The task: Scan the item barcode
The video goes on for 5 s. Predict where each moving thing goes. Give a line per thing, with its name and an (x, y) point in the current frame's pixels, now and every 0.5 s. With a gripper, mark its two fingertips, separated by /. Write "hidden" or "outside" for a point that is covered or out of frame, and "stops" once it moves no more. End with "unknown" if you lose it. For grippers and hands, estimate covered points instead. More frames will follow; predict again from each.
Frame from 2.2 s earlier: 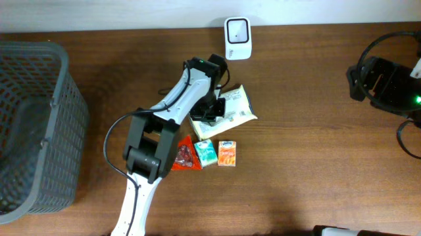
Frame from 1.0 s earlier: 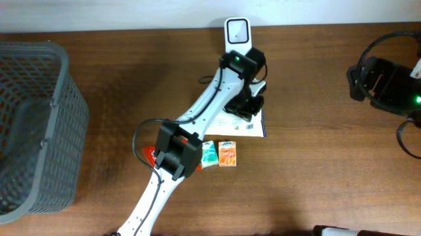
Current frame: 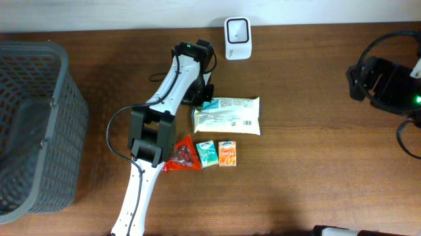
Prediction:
large yellow and white wipes pack: (226, 116) (226, 116) (165, 80) (167, 74) (185, 95) (155, 92) (179, 100) (205, 108) (229, 106) (231, 66) (234, 26)
left gripper: (188, 104)/(205, 106) (171, 103)/(199, 101) (142, 75)/(164, 75) (155, 68)/(170, 71) (188, 81)/(204, 86) (171, 84)/(188, 86) (176, 93)/(194, 94) (171, 94)/(192, 94) (139, 68)/(164, 67) stops
right gripper: (351, 71)/(354, 97) (351, 71)/(354, 97) (351, 71)/(354, 97) (351, 71)/(354, 97) (351, 71)/(354, 97) (352, 71)/(354, 97) (353, 71)/(356, 97) (332, 71)/(335, 96) (244, 66)/(247, 86) (236, 43)/(238, 59) (227, 20)/(228, 31)

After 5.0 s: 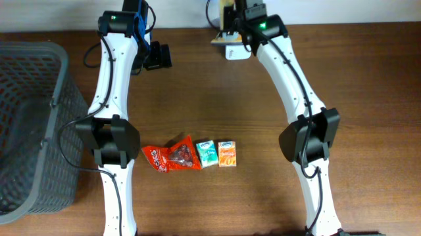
large yellow and white wipes pack: (234, 26) (344, 49) (413, 114) stops
red candy bag: (173, 156) (173, 156) (173, 156) (173, 156) (173, 156) (176, 143) (185, 116) (180, 116) (179, 117) (203, 120) (218, 122)
orange tissue pack: (227, 153) (227, 153) (227, 153) (227, 153) (227, 153) (229, 153) (229, 153) (229, 153) (229, 153) (232, 157) (234, 160)
left gripper: (139, 68)/(164, 66) (139, 68)/(164, 66) (139, 68)/(164, 66) (139, 68)/(164, 66) (173, 122)/(200, 123) (161, 155)/(178, 155) (178, 117)/(191, 120) (173, 113)/(187, 115) (167, 115)/(182, 115) (148, 97)/(169, 95) (137, 91)/(161, 88)
right gripper: (227, 20)/(228, 31) (338, 35)/(342, 45) (417, 92)/(420, 104) outside (412, 56)/(418, 67) (412, 56)/(418, 67) (411, 56)/(418, 67) (412, 56)/(418, 67) (412, 56)/(418, 67) (412, 56)/(418, 67) (315, 60)/(313, 76)

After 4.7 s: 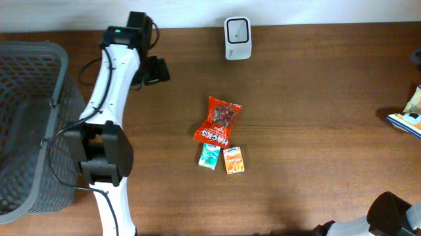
large yellow and white wipes pack: (413, 114) (413, 114) (413, 114) (413, 114) (413, 114) (413, 117) (414, 125) stops
red candy bag: (218, 122) (218, 122) (220, 114) (229, 75) (248, 25) (300, 45) (396, 105) stops
orange tissue pack: (234, 160) (234, 160) (234, 160) (234, 160) (234, 160) (234, 160) (234, 160) (234, 160) (232, 159) (231, 157) (230, 148)
left gripper: (137, 84)/(162, 81) (137, 95)/(160, 92) stops
right gripper: (412, 56)/(418, 67) (250, 63)/(243, 83) (217, 104)/(232, 111) (232, 65)/(235, 73) (253, 19)/(254, 26) (266, 16)/(267, 24) outside (261, 97)/(258, 118) (249, 121)/(247, 137) (237, 146)/(237, 156) (237, 139)/(237, 147)

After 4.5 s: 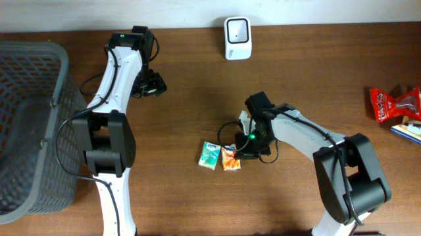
orange tissue pack: (231, 157) (230, 148) (230, 138) (231, 120) (235, 92) (239, 63) (271, 70) (261, 48) (247, 24) (292, 45) (408, 117)
right gripper: (237, 146)/(237, 156) (237, 139)/(237, 147) (236, 133)/(236, 139) (238, 119)/(238, 123) (241, 91)/(241, 95) (245, 63)/(245, 67) (271, 64)/(271, 76) (258, 44)/(264, 52) (242, 23)/(254, 25) (287, 42)/(298, 46) (388, 108)/(393, 119)

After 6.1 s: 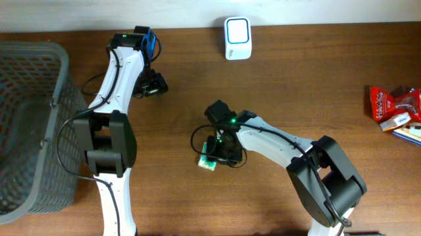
teal tissue pack: (209, 157) hidden hidden hidden hidden (350, 64) (364, 92) stops
right gripper: (210, 143)/(210, 160) (233, 88)/(238, 98) (256, 33)/(267, 35) (251, 19)/(264, 19) (277, 30)/(289, 33) (355, 51)/(370, 60) (371, 84)/(387, 101) (325, 131)/(332, 152) (297, 155)/(307, 172) (294, 145)/(326, 145) (291, 144)/(328, 138)

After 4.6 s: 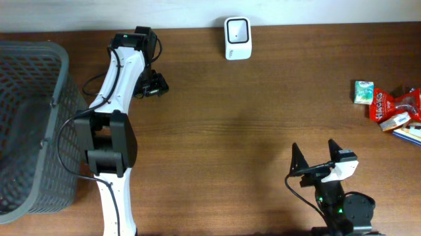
left gripper: (138, 96)/(162, 92) (138, 96)/(162, 92) (143, 93)/(168, 91) (149, 90)/(174, 89) (154, 87)/(180, 88) (121, 139)/(161, 147) (109, 149)/(150, 154) (103, 148)/(143, 147) stops

